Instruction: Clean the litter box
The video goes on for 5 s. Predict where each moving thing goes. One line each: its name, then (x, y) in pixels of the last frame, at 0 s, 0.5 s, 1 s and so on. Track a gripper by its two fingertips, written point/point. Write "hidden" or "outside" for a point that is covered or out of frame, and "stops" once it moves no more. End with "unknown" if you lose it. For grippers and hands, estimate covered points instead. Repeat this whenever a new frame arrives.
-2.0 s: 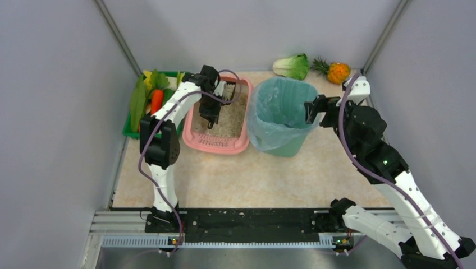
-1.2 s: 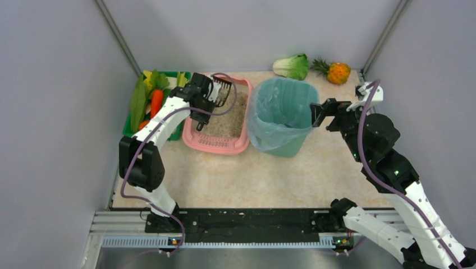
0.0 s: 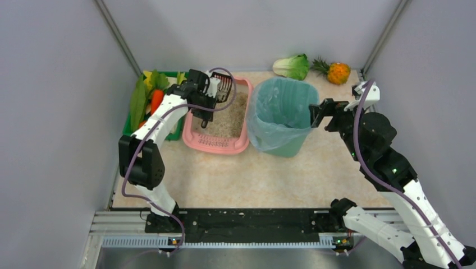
black slotted litter scoop: (217, 97) (213, 101) (213, 98) (211, 99) (214, 86) (236, 76) (262, 80) (277, 84) (282, 83) (281, 84) (277, 94)
robot's left gripper: (207, 118)/(212, 120) (202, 121)/(207, 123) (201, 119)/(206, 120) (198, 120)/(202, 122) (196, 109)/(201, 112) (214, 97)/(219, 101) (235, 92)/(238, 97) (248, 86)/(248, 91) (258, 76)/(257, 80) (253, 73)/(251, 77) (251, 79)/(248, 83)
robot's right gripper: (310, 104)/(335, 103) (309, 104)/(334, 103) (309, 104)/(334, 103) (310, 104)/(335, 103) (312, 104)/(338, 103) (318, 105)/(344, 105) (325, 109)/(350, 110) (337, 114)/(363, 117) (343, 117)/(369, 121) stops

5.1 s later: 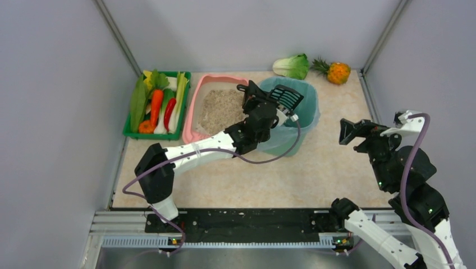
black slotted litter scoop: (277, 95) (276, 92) (273, 89) (277, 89) (275, 90) (274, 88) (276, 86) (269, 87) (252, 87) (235, 90) (222, 110)
robot's left gripper: (249, 81)/(247, 85) (254, 80)/(252, 85) (245, 76)/(243, 81) (249, 76)/(247, 81) (247, 77)/(245, 81) (244, 72)/(242, 76) (248, 73)/(246, 78) (238, 71)/(237, 77) (217, 77)/(220, 83) (211, 109)/(215, 114) (202, 132)/(207, 135)
robot's right gripper: (343, 118)/(369, 121) (341, 117)/(367, 121) (341, 117)/(368, 120) (340, 117)/(366, 121) (341, 116)/(367, 119) (342, 117)/(369, 120) (343, 117)/(369, 121) (343, 116)/(370, 120) (340, 115)/(366, 119) (330, 112)/(356, 114) (327, 111)/(351, 114)

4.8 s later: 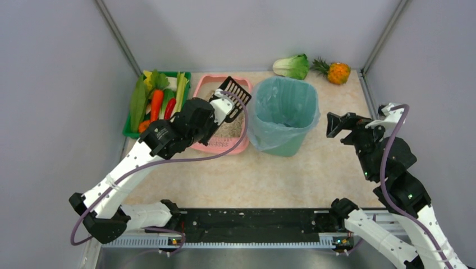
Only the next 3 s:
black slotted litter scoop: (228, 106) (216, 114) (215, 116) (215, 119) stops
robot's left gripper: (207, 126)/(212, 130) (204, 142)/(209, 144) (205, 142)/(210, 143) (207, 138)/(215, 139) (203, 136)/(216, 138) (164, 107)/(189, 105) (120, 120)/(148, 110)
robot's right gripper: (329, 112)/(355, 115) (326, 111)/(350, 114) (326, 111)/(350, 114) (335, 111)/(360, 115) (335, 111)/(360, 115) (342, 110)/(371, 115) (350, 112)/(380, 117)

